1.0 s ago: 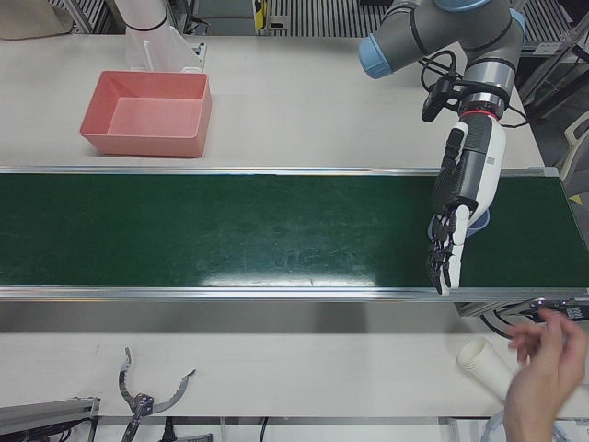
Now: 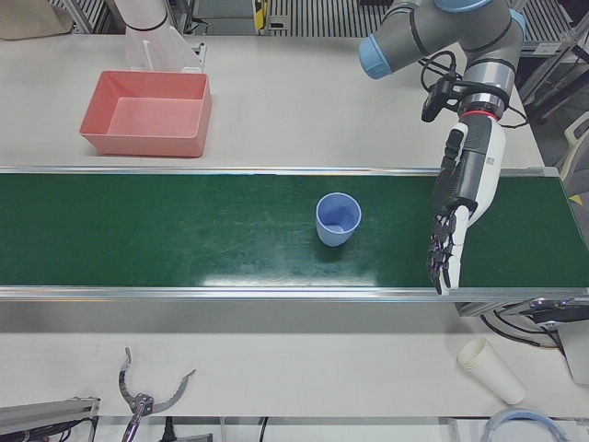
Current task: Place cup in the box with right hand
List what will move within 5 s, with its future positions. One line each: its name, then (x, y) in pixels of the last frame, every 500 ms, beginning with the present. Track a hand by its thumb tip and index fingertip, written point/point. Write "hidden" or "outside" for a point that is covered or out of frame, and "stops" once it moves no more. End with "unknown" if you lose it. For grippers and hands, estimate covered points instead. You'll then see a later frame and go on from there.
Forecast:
blue plastic cup: (338, 219) (266, 218) (202, 218) (139, 218) (80, 217) (24, 217) hidden hidden hidden hidden hidden

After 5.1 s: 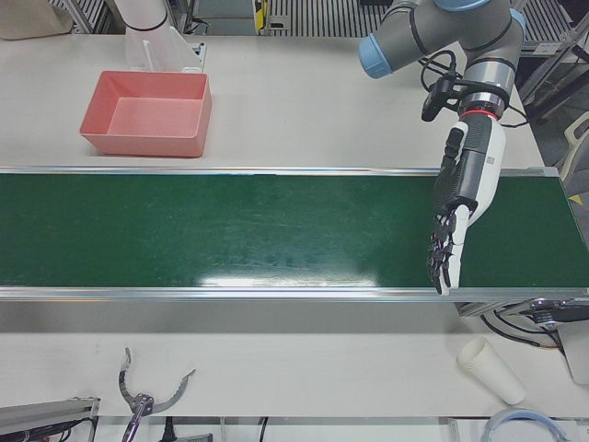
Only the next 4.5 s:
blue plastic cup: hidden hidden hidden hidden (76, 67) (88, 64) (111, 77) (140, 102) (168, 124) (168, 125)
left robot hand: outside outside outside outside (100, 59)/(90, 57) (110, 55)/(109, 61) (109, 55)/(109, 68) (98, 59)/(89, 78) (87, 63)/(71, 87) outside

